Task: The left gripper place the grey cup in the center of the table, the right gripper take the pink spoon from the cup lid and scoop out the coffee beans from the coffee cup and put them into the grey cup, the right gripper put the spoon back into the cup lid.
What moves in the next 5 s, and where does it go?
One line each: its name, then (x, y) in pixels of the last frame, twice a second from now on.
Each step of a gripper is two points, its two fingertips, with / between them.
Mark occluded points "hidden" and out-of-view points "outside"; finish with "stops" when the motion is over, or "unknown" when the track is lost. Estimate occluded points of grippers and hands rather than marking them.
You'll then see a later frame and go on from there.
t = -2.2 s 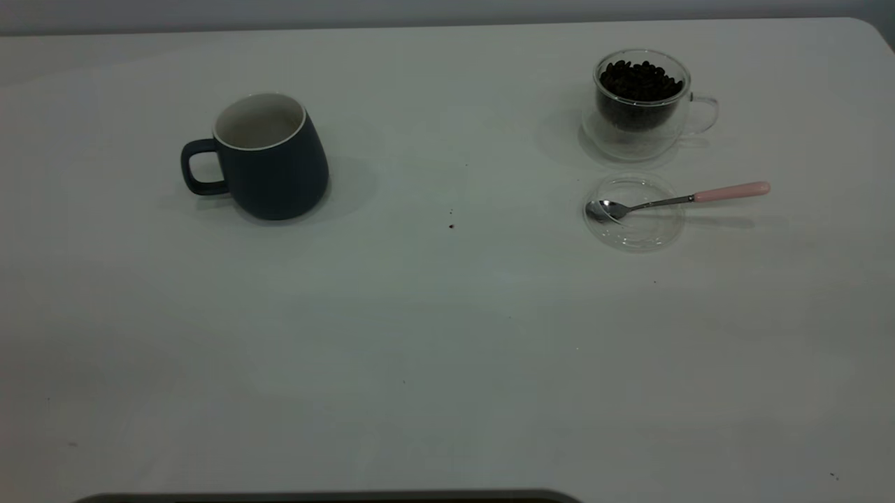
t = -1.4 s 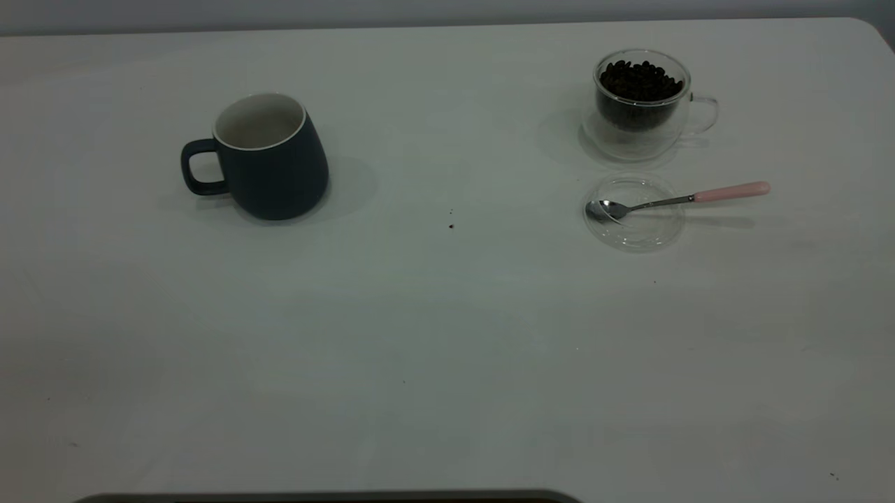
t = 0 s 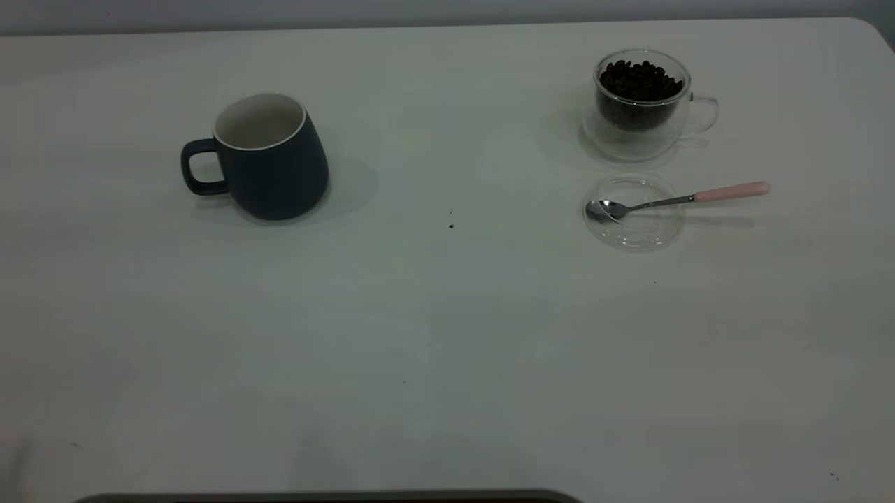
dark grey mug: (262, 156) (262, 156) (262, 156) (262, 156) (262, 156) (326, 160) (379, 165) (392, 166) stops
robot's left gripper: outside outside (35, 68)/(92, 81) (144, 81)/(146, 120) (196, 124)/(187, 163) (272, 128)/(257, 168) (351, 113)/(342, 157) (234, 69)/(229, 108) outside outside outside

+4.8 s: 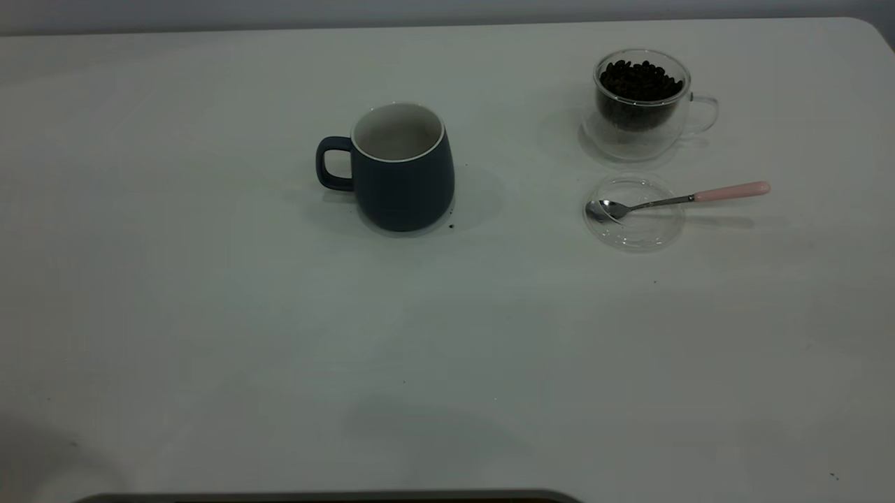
robot's right gripper: outside outside outside outside outside outside outside outside (852, 137)/outside (809, 132)/(837, 169) (785, 152)/(807, 190)

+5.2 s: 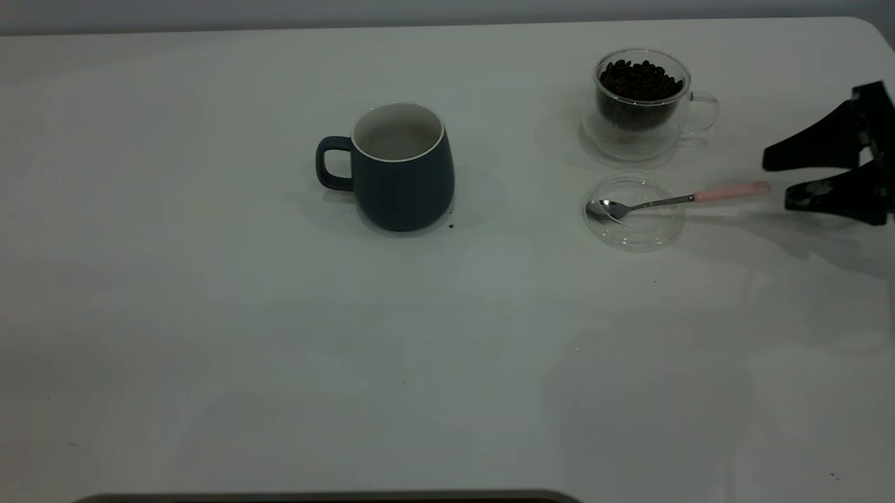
pink-handled spoon: (677, 201) (677, 201) (674, 199) (686, 178) (720, 135) (719, 116) (711, 102) (704, 87) (706, 81) (729, 67) (715, 63)
robot's right gripper: (770, 162)/(790, 200) (725, 176)/(745, 213) (711, 177)/(728, 208) (715, 193)/(718, 199) (763, 151)/(765, 157) outside/(783, 5) (763, 33)/(767, 39) (752, 73)/(755, 79) (752, 75)/(755, 82) (764, 65)/(766, 73) (809, 45)/(810, 55)

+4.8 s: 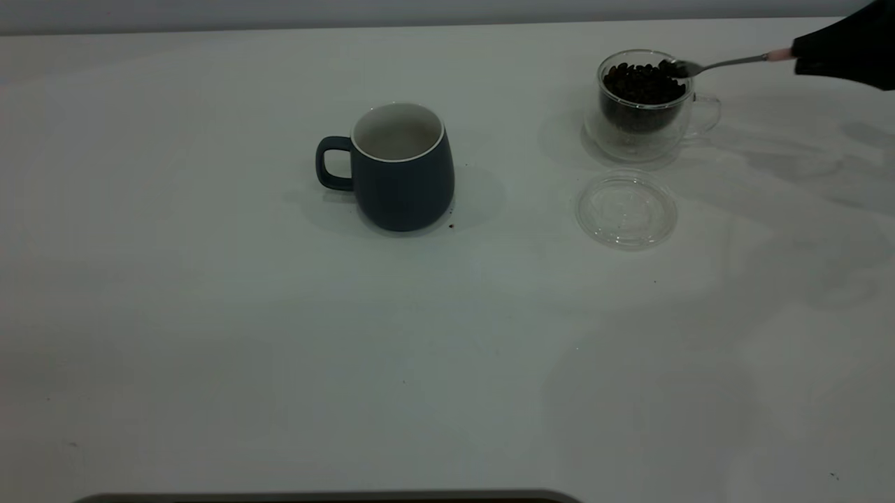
pink-handled spoon: (751, 60) (661, 68) (571, 77) (502, 83) (463, 96) (517, 91) (665, 103) (732, 128) (696, 167) (667, 200) (668, 205)
robot's right gripper: (799, 56)/(800, 65) (771, 45)/(772, 55) (635, 65)/(638, 75) (538, 67)/(541, 76) (499, 82)/(502, 88) (505, 49)/(509, 50) (717, 7)/(722, 10) (778, 139)/(783, 145) (738, 184)/(742, 191) (707, 200)/(712, 209) (709, 199)/(736, 230)

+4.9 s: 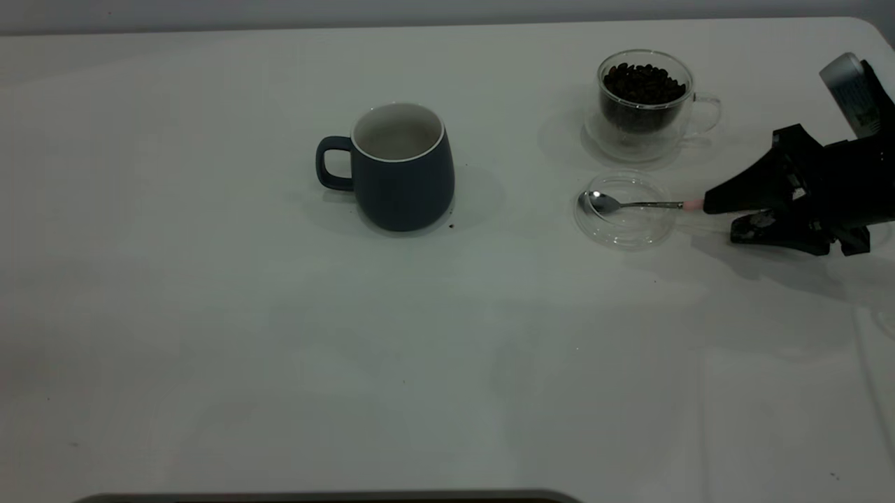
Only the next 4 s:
robot's right gripper: (709, 206)/(732, 234) (746, 133)/(783, 154) (722, 66)/(789, 60) (751, 105)/(819, 142) outside outside outside outside outside

